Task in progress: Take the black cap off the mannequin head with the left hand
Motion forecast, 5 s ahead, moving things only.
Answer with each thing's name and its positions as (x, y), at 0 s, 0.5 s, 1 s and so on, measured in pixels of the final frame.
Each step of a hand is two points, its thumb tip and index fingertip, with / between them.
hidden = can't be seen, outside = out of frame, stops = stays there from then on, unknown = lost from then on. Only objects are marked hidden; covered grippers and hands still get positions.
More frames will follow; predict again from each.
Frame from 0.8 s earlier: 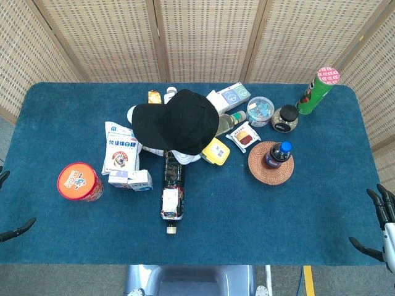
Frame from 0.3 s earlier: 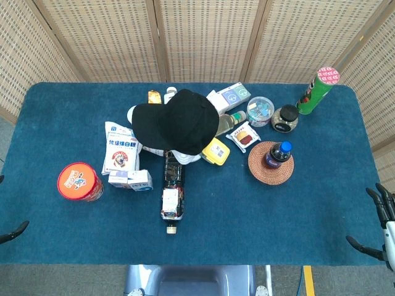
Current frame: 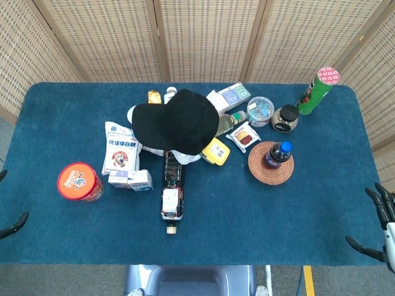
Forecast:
black cap: (178, 122) (178, 122) (178, 122) (178, 122) (178, 122) (179, 123) (182, 123) (170, 97) (137, 81) (103, 85) (99, 106)
left robot hand: (27, 213)/(6, 171) (51, 177)/(37, 137) (82, 149)/(76, 110) (114, 135)/(114, 98) (132, 129)/(135, 97) (140, 128)/(145, 103) (143, 122)/(151, 109) (137, 112)/(141, 99) (122, 94)/(119, 82) (99, 88)/(92, 76) (97, 112)/(88, 102)
right robot hand: (346, 237)/(365, 189) (342, 240)/(360, 191) (340, 242)/(355, 192) (339, 242)/(352, 192) (336, 243)/(348, 193) (334, 246)/(344, 194) (333, 248)/(343, 195) (332, 249)/(340, 197) (330, 250)/(338, 198) (328, 251)/(335, 199) (327, 252)/(333, 200)

